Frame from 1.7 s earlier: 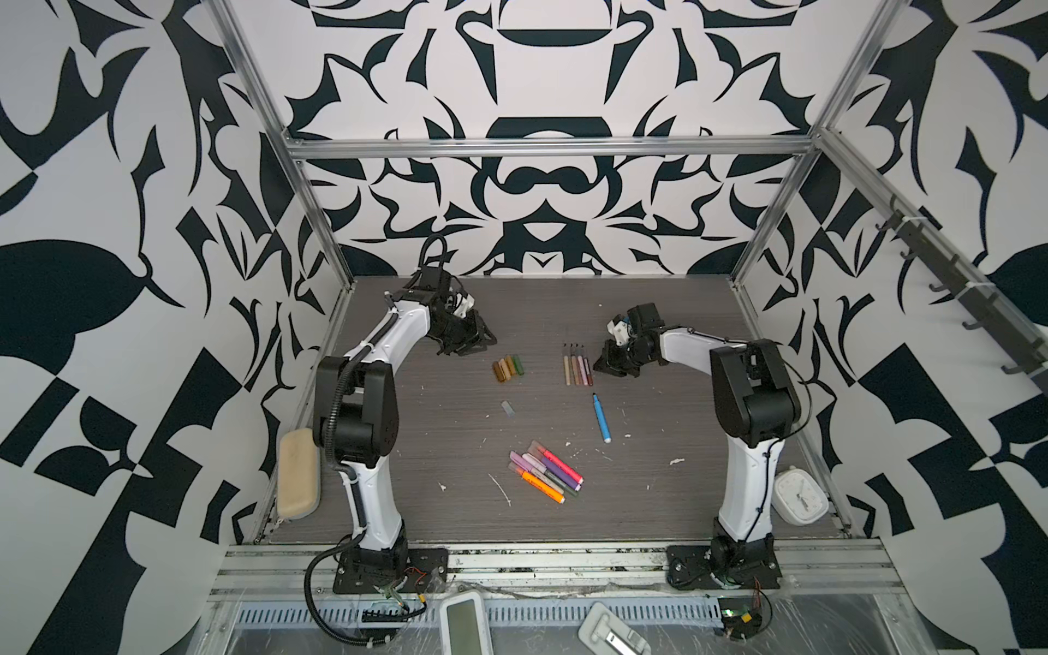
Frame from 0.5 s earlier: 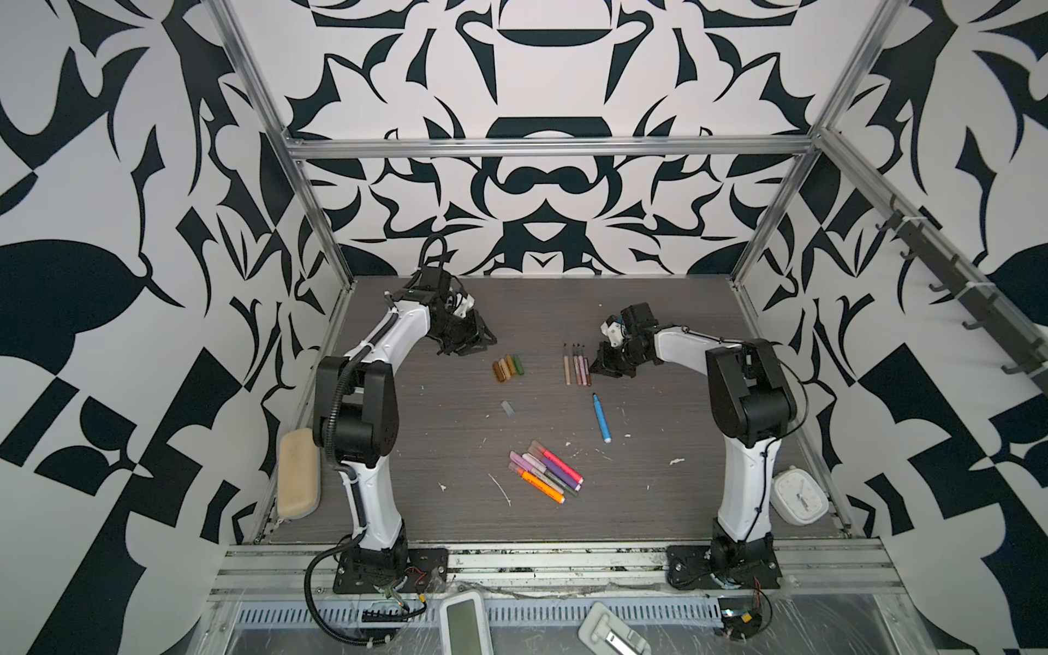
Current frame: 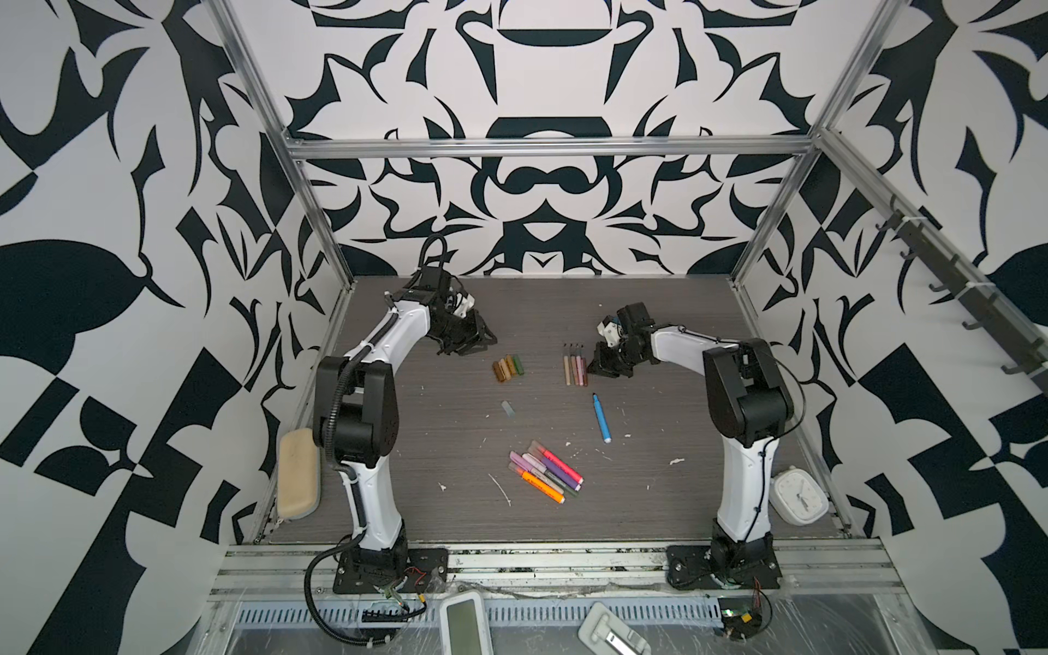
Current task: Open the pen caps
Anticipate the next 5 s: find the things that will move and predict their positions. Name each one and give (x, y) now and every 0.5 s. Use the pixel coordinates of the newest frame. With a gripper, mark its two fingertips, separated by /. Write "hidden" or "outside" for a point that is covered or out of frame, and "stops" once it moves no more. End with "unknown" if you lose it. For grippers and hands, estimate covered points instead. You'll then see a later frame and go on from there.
orange highlighter: (539, 485) (539, 485) (539, 485) (539, 485) (539, 485) (539, 485) hidden (532, 473) (533, 445) (532, 432) (533, 430)
translucent orange cap: (516, 468) (516, 468) (516, 468) (516, 468) (516, 468) (516, 468) hidden (514, 452) (519, 420) (520, 403) (521, 402)
robot's left gripper: (487, 346)/(496, 340) (487, 346)/(496, 340) (487, 346)/(496, 340) (487, 344)/(496, 338) (485, 341)/(494, 336) (485, 341)/(494, 336) (485, 341)/(495, 335) (482, 350)/(493, 343) (504, 400)/(514, 389) (516, 402)/(527, 391) (524, 401)/(526, 399)
robot's right gripper: (586, 371)/(588, 372) (582, 373)/(584, 373) (586, 376)/(592, 377) (575, 411)/(580, 410) (560, 472)/(566, 468) (544, 490)/(551, 484) (538, 499)/(545, 491) (535, 492)/(540, 488) (536, 451)/(541, 448) (529, 442)/(534, 441) (530, 441)/(539, 438)

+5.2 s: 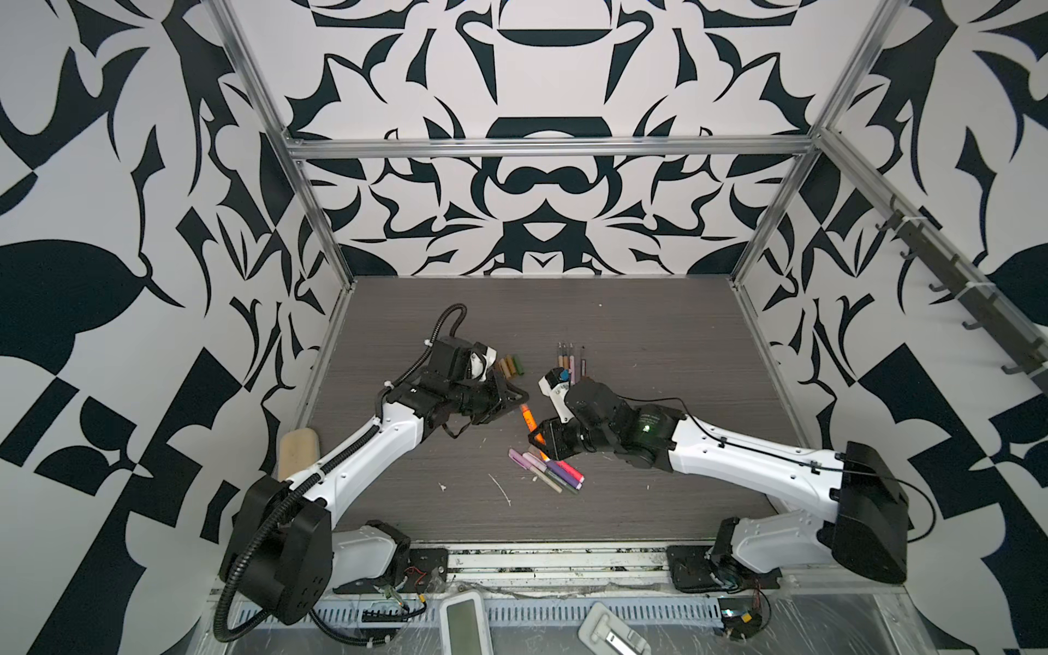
orange highlighter: (534, 429) (539, 430) (568, 452) (622, 413) (617, 416) (617, 414) (616, 416) stops
translucent orange cap: (522, 401) (514, 388) (439, 316) (483, 414) (495, 414) stops
robot's left gripper: (525, 400)/(527, 398) (526, 397)/(529, 395) (442, 312)/(445, 309) (483, 411)/(486, 407) (495, 412)/(498, 409) (495, 409)/(501, 404) (495, 409)/(502, 403) (495, 409)/(502, 403) (491, 400)/(498, 394) (501, 399)/(508, 394) (498, 409)/(505, 404)
robot's right gripper: (530, 437)/(541, 434) (532, 443)/(536, 442) (564, 468)/(568, 467) (615, 429)/(620, 429) (612, 429)/(617, 430) (612, 426)/(616, 427) (610, 425)/(616, 427) (608, 425)/(616, 427) (612, 424)/(622, 425) (562, 474)/(572, 470) (553, 487)/(562, 482)

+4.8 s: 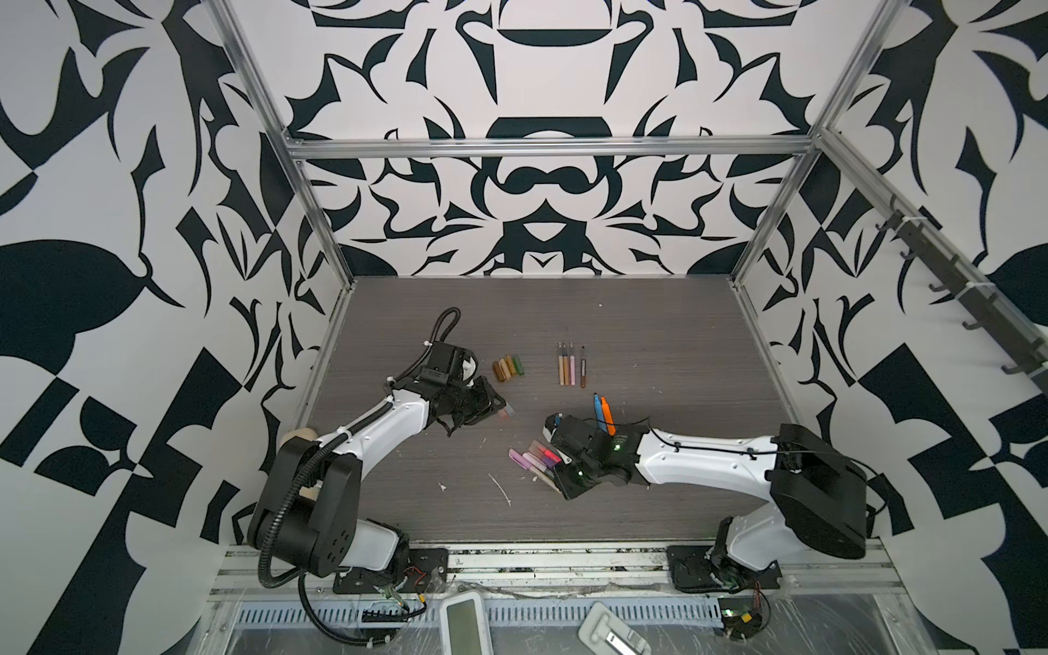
thin cream pen: (540, 475) (540, 475) (548, 463) (558, 448) (568, 432) stops
pink pen cap: (518, 458) (518, 458) (529, 445) (544, 428) (558, 411) (560, 414) stops
robot's left gripper: (498, 408)/(506, 403) (498, 408)/(506, 403) (498, 410)/(505, 405) (497, 410)/(506, 405) (517, 411)/(526, 405) (532, 413)/(541, 407) (551, 418)/(562, 412) (558, 421)/(569, 415) (562, 423)/(571, 418) (569, 419)/(572, 417) (572, 422)/(576, 421)
robot's right gripper: (556, 484)/(564, 479) (550, 488)/(558, 483) (541, 494)/(547, 490) (536, 494)/(539, 491) (574, 454)/(578, 453) (578, 449)/(581, 448) (574, 454)/(577, 454) stops

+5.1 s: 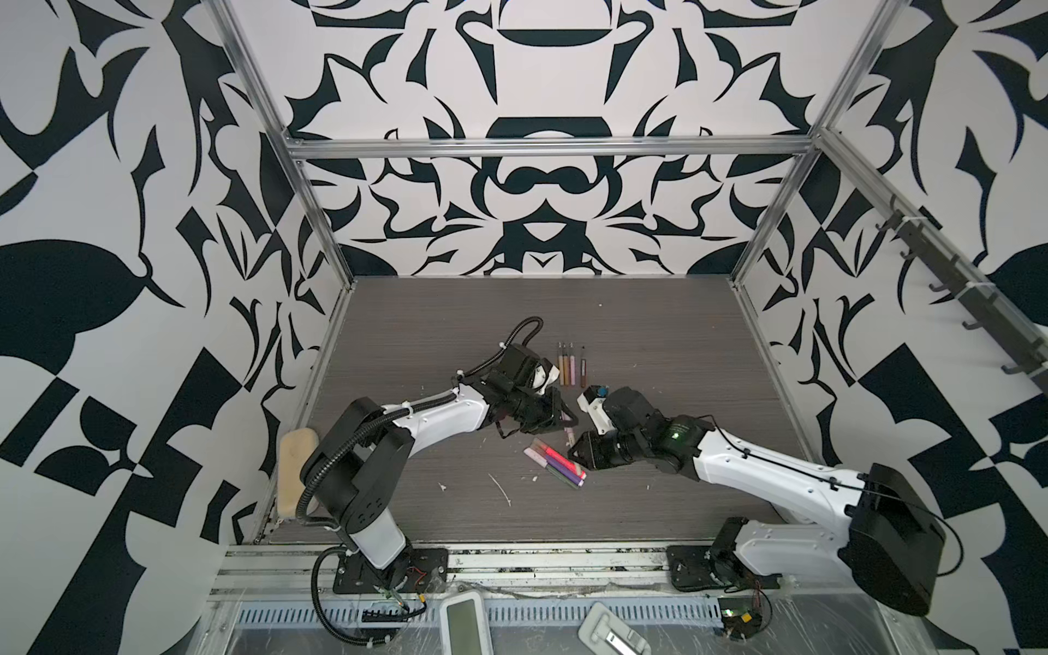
thin cream pen: (571, 437) (578, 440) (561, 433) (540, 421) (532, 413) (532, 409) (543, 452) (550, 478) stops
pink pen cap: (565, 419) (571, 419) (553, 412) (530, 400) (522, 390) (518, 367) (495, 329) (480, 320) (480, 356) (482, 363) (484, 369)
robot's left gripper: (574, 425)/(578, 423) (578, 422)/(582, 420) (560, 412)/(563, 410) (537, 403)/(541, 400) (528, 392)/(531, 389) (520, 361)/(524, 358) (485, 284)/(489, 282) (481, 315)/(485, 314) (481, 356)/(485, 355) (484, 359)/(488, 357) (487, 370)/(491, 368)
robot's right gripper: (568, 455)/(575, 455) (577, 450)/(580, 449) (559, 444)/(562, 443) (541, 435)/(543, 434) (532, 427)/(535, 426) (532, 422)/(534, 421) (549, 485)/(552, 484) (551, 485)/(554, 484) stops

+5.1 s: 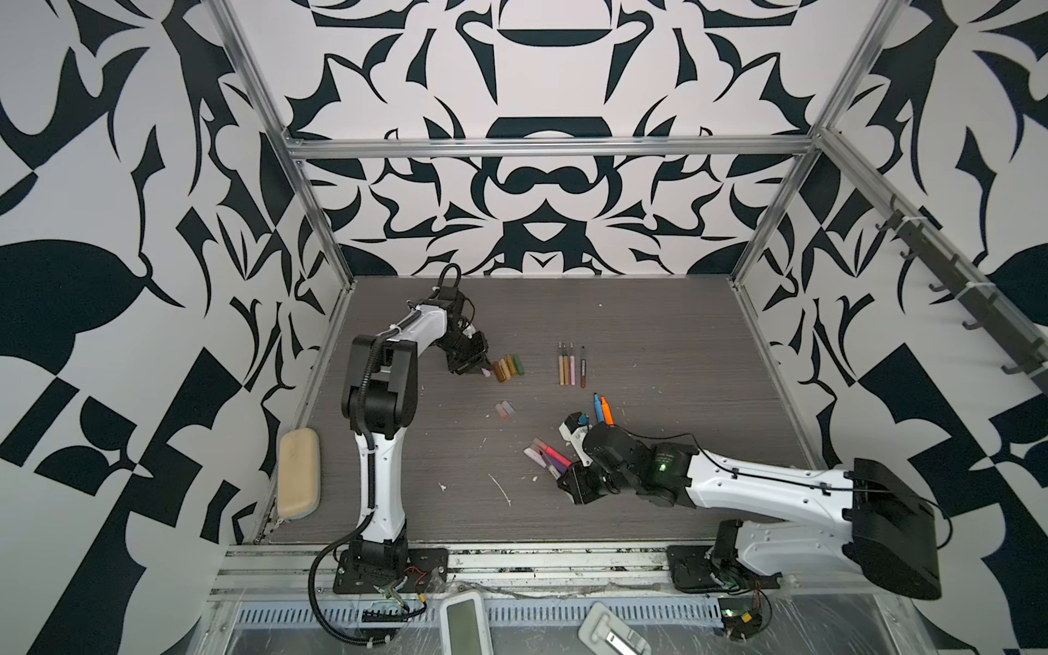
thin cream pen: (557, 477) (563, 478) (563, 478) (564, 478) (575, 453) (593, 406) (596, 386) (594, 368) stops
robot's left gripper: (488, 371)/(492, 368) (492, 376)/(496, 374) (493, 378)/(497, 376) (492, 379)/(498, 375) (491, 379)/(500, 373) (491, 359)/(499, 355) (483, 314)/(491, 311) (470, 314)/(477, 309) (457, 308)/(464, 303) stops
robot's right gripper: (559, 483)/(562, 482) (565, 485)/(567, 484) (565, 485)/(567, 484) (565, 485)/(568, 484) (570, 472)/(573, 471) (612, 397)/(615, 397) (605, 385)/(608, 386) (591, 370)/(594, 370) (591, 370)/(593, 371) (584, 368)/(593, 372) (570, 368)/(585, 373)

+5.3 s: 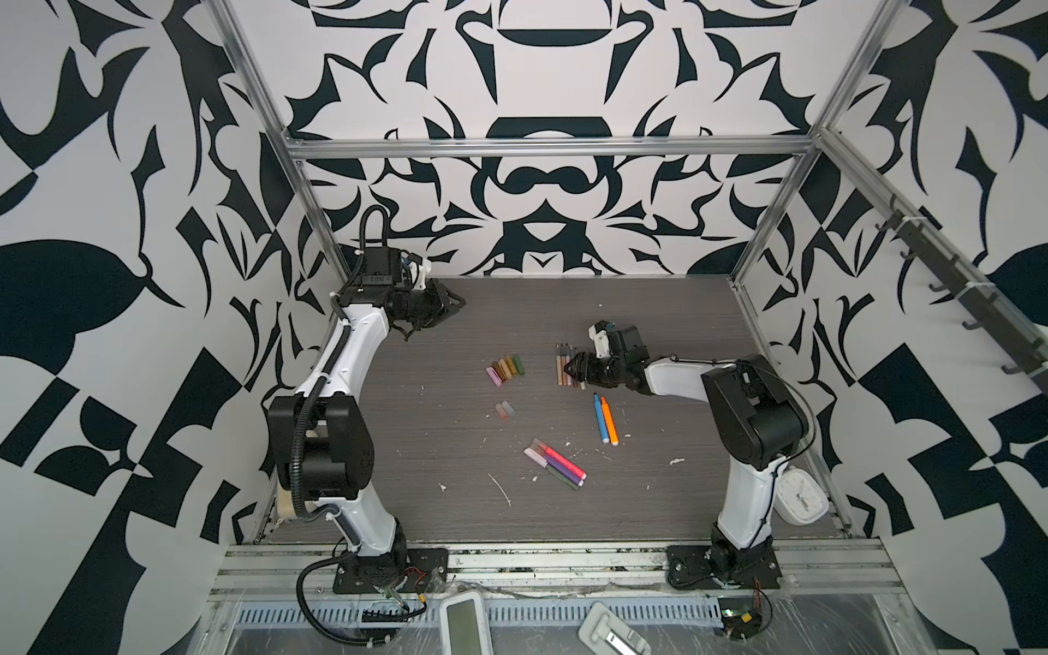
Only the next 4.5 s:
grey pen with pale pink cap: (550, 468) (550, 468) (550, 468) (550, 468) (550, 468) (550, 468) (550, 468) (540, 467) (516, 462) (500, 443)
robot's left gripper: (458, 307)/(464, 302) (458, 307)/(465, 302) (458, 307)/(464, 301) (458, 308)/(464, 302) (456, 307)/(461, 301) (457, 306)/(462, 301) (457, 306)/(462, 301) (458, 321)/(464, 312) (468, 398)/(476, 389) (482, 433)/(491, 423)
robot's right gripper: (566, 369)/(583, 373) (563, 375)/(585, 377) (560, 374)/(581, 378) (566, 381)/(587, 381) (555, 471)/(570, 460) (564, 485)/(574, 477) (560, 486)/(570, 477) (557, 493)/(566, 484) (537, 488)/(539, 486) (502, 457)/(505, 455)

